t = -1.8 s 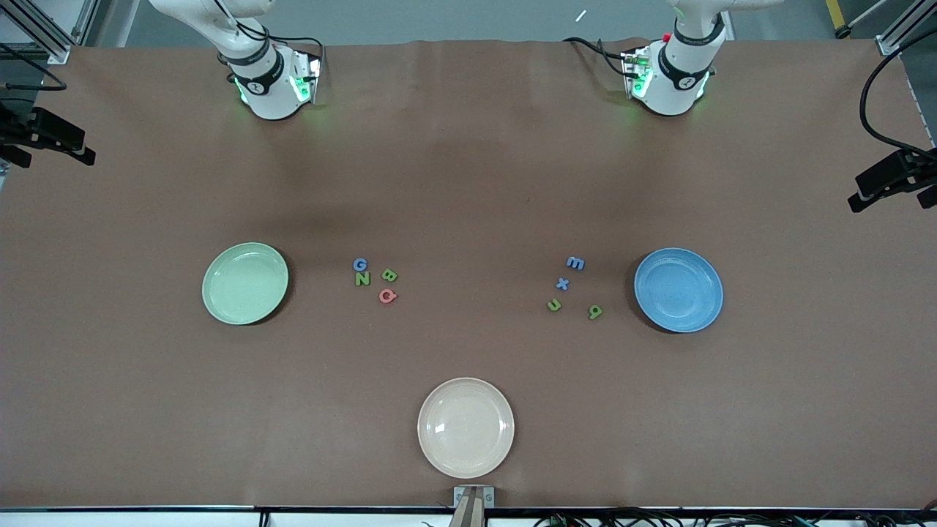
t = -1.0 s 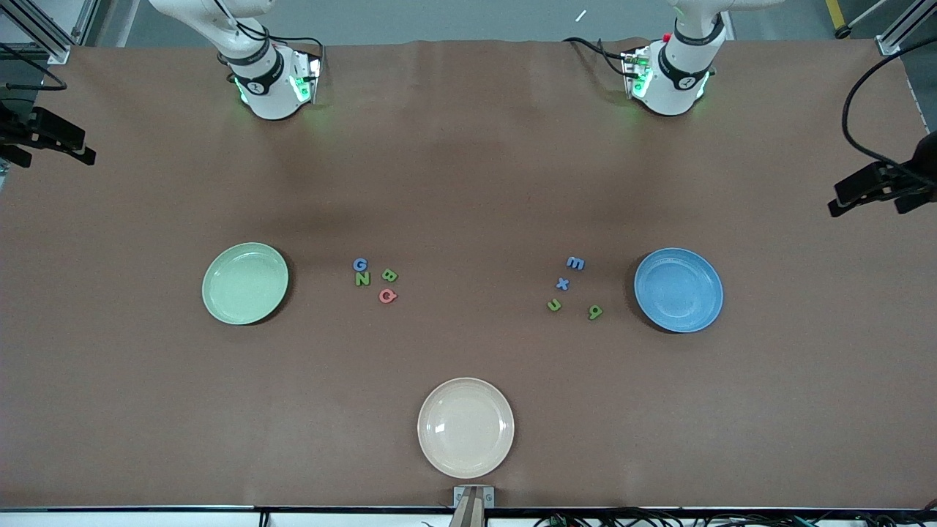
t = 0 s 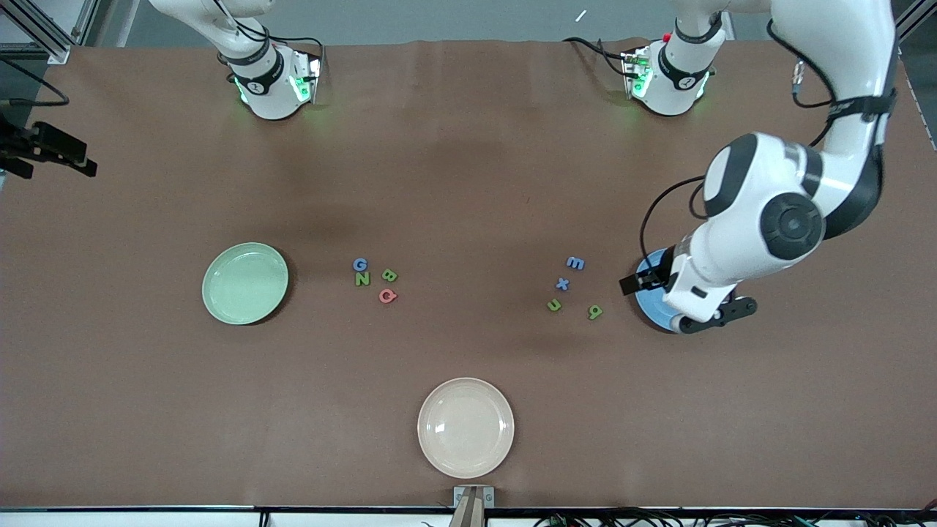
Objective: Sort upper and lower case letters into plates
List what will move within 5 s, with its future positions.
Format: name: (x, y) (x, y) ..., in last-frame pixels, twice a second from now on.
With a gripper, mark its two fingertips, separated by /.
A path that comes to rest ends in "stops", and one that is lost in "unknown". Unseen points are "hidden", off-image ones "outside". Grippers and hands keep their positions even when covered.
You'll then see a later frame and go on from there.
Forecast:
robot's left gripper: (630, 287)/(673, 274) (609, 323)/(647, 306) (590, 328)/(624, 310) (577, 328)/(610, 312) (580, 322)/(608, 308) (583, 321)/(604, 310) (586, 320)/(599, 313) (619, 311)/(633, 306) (667, 283)/(682, 281) (664, 271)/(679, 270) (664, 270)/(679, 270)
robot's right gripper: (36, 174)/(94, 171) (77, 230)/(129, 229) (146, 252)/(191, 263) (253, 274)/(293, 290) (329, 273)/(362, 293) (351, 286)/(373, 302) (368, 290)/(388, 307) (376, 291)/(395, 307) (384, 288)/(401, 302) stops

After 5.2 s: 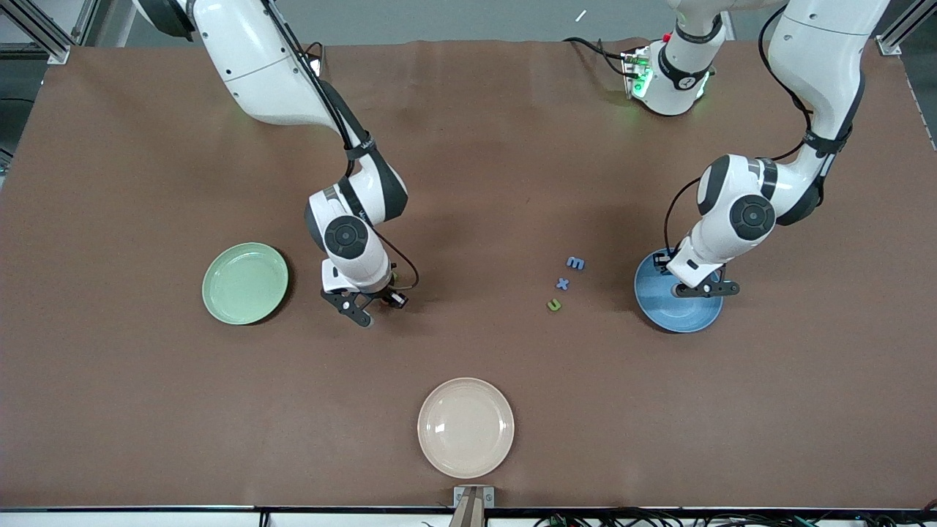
robot's left gripper: (664, 271)/(678, 270) (658, 275)/(686, 275) (612, 278)/(652, 281) (559, 261)/(596, 266) (558, 261)/(591, 268) (563, 264)/(582, 268) (566, 266)/(582, 269) (621, 272)/(639, 274) (678, 276)/(696, 279) (687, 280)/(704, 284) (684, 280)/(702, 285)
robot's right gripper: (384, 295)/(395, 302) (301, 294)/(314, 300) (261, 283)/(274, 287) (260, 278)/(273, 283) (260, 278)/(273, 282) (260, 276)/(278, 282) (250, 272)/(285, 284) (309, 277)/(346, 286) (329, 283)/(365, 282) (331, 280)/(366, 279) (339, 279)/(374, 278)

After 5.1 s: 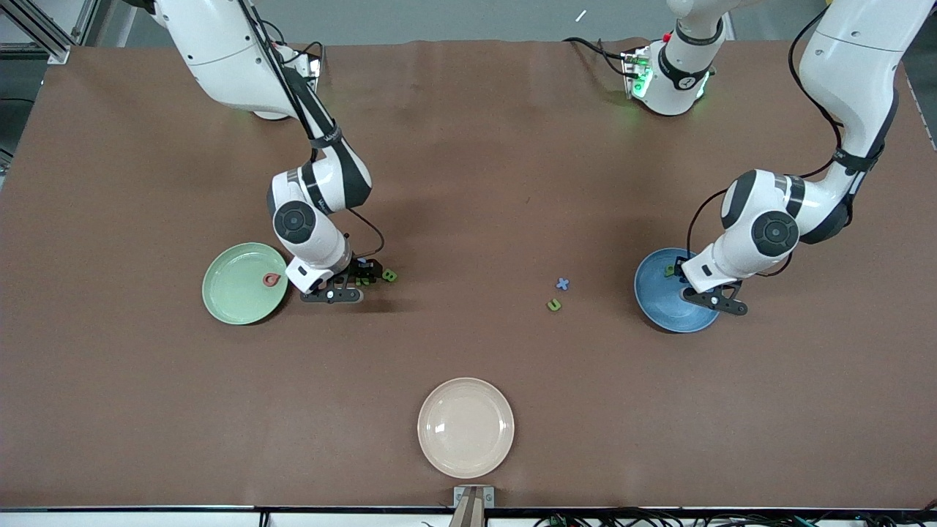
green letter N: (362, 278) (362, 278) (359, 280) hidden hidden (256, 271) stops
robot's left gripper: (684, 280)/(703, 286) (654, 283)/(693, 294) (581, 280)/(620, 289) (552, 282)/(589, 291) (555, 282)/(578, 287) (559, 283)/(569, 285) (566, 287)/(576, 289) (632, 296)/(643, 298) (666, 293)/(677, 294) (655, 293)/(666, 295) (651, 294)/(673, 298)
robot's right gripper: (340, 280)/(374, 278) (354, 281)/(371, 280) (350, 281)/(363, 280) (277, 282)/(290, 280) (242, 277)/(254, 274) (247, 272)/(261, 269) (235, 269)/(269, 263) (281, 255)/(317, 260) (314, 249)/(348, 262) (329, 262)/(361, 276) (344, 259)/(373, 273)

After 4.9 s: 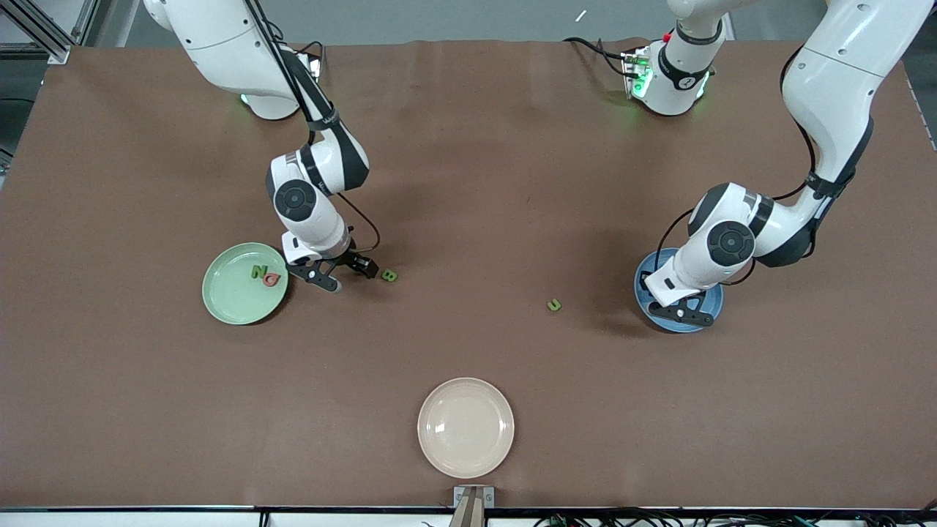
robot's left gripper: (652, 293)/(668, 297) (641, 288)/(682, 295) (574, 296)/(612, 282) (548, 320)/(578, 297) (542, 323)/(570, 301) (545, 318)/(563, 305) (550, 315)/(558, 309) (589, 315)/(598, 309) (661, 300)/(672, 297) (676, 303)/(687, 300) (674, 306)/(684, 304)
robot's right gripper: (340, 260)/(371, 274) (347, 260)/(373, 271) (355, 264)/(366, 269) (338, 262)/(350, 267) (258, 273)/(272, 275) (217, 276)/(231, 276) (224, 276)/(237, 276) (223, 276)/(241, 276) (223, 269)/(260, 272) (313, 260)/(348, 273) (364, 260)/(394, 278)

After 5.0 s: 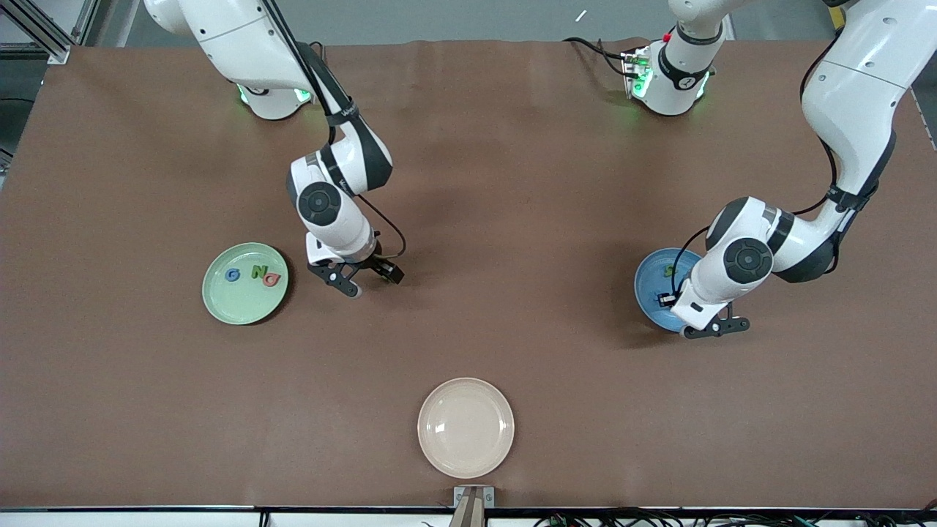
green letter B: (389, 275) (389, 275) hidden hidden (376, 281) hidden hidden (240, 298) (251, 300) stops
robot's left gripper: (674, 306)/(684, 304) (668, 308)/(691, 304) (668, 310)/(709, 303) (670, 310)/(712, 304) (664, 300)/(706, 298) (680, 291)/(725, 288) (746, 239)/(798, 236) (805, 201)/(864, 200) (840, 192)/(903, 192) (836, 216)/(901, 218) (840, 218)/(906, 219)
robot's right gripper: (365, 260)/(395, 278) (380, 262)/(404, 281) (378, 267)/(399, 284) (388, 269)/(401, 279) (371, 275)/(381, 283) (274, 282)/(289, 287) (230, 290)/(245, 293) (237, 294)/(250, 297) (242, 294)/(261, 297) (213, 285)/(252, 288) (140, 273)/(184, 275)

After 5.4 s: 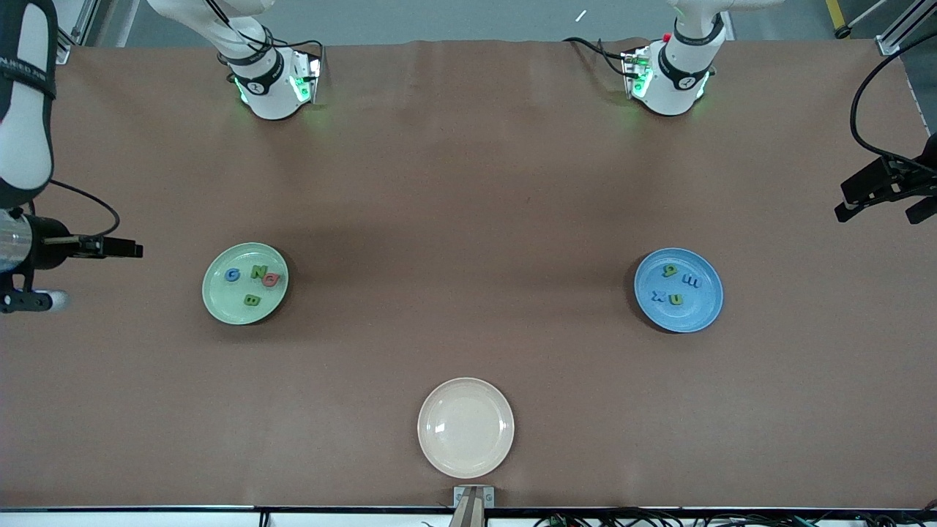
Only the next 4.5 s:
robot's right gripper: (93, 251)/(141, 252) (79, 235)/(130, 235) (70, 227)/(123, 226) (55, 229)/(112, 228) (18, 223)/(82, 223) (31, 207)/(91, 206) (31, 196)/(90, 193) (31, 193)/(91, 190) (52, 179)/(110, 175) (59, 172)/(116, 167)

